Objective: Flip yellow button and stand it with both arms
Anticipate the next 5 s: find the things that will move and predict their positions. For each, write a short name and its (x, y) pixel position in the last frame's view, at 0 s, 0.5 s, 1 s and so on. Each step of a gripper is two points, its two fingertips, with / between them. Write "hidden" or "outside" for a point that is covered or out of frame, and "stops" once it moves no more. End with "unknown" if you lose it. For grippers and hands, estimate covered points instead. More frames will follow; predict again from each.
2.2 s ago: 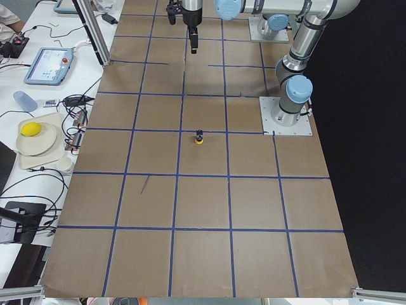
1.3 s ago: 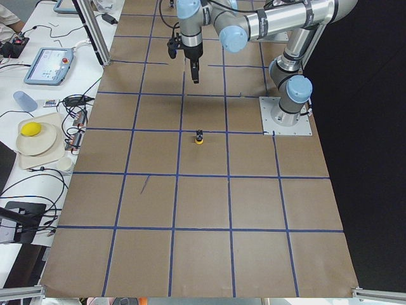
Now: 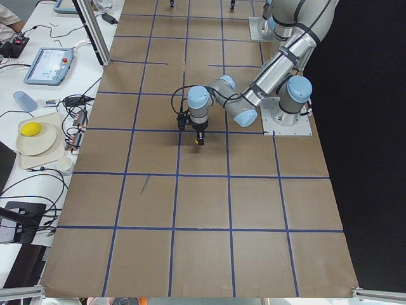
robot's left gripper: (202, 144)/(201, 130) (200, 141)/(200, 134) (194, 128)/(194, 121) (191, 86)/(191, 78) (193, 42)/(194, 34) (196, 9)/(197, 1) (198, 4)/outside stops
robot's right gripper: outside outside outside outside outside outside outside outside outside/(207, 1) stops

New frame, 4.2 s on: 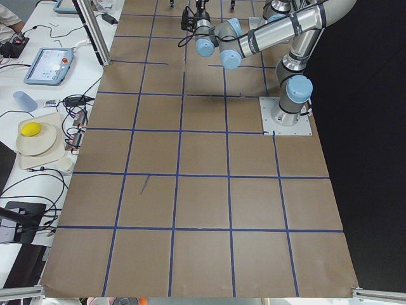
robot's left gripper: (199, 4)/outside (199, 3)/outside (199, 2)/outside (199, 1)/outside (199, 1)/outside (199, 4)/outside (197, 8)/outside (192, 17)/outside (190, 39)/(190, 20) (186, 52)/(186, 36) (187, 51)/(188, 37)
robot's right gripper: outside/(207, 1) outside/(207, 1) outside outside outside outside outside outside stops

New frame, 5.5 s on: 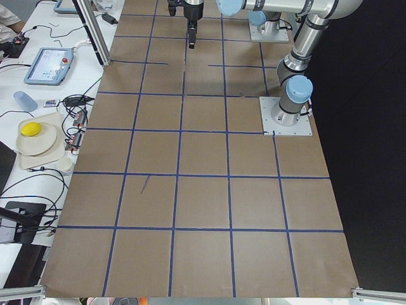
robot's right gripper: outside outside outside (200, 0)/outside (201, 0)/outside outside outside outside outside outside outside

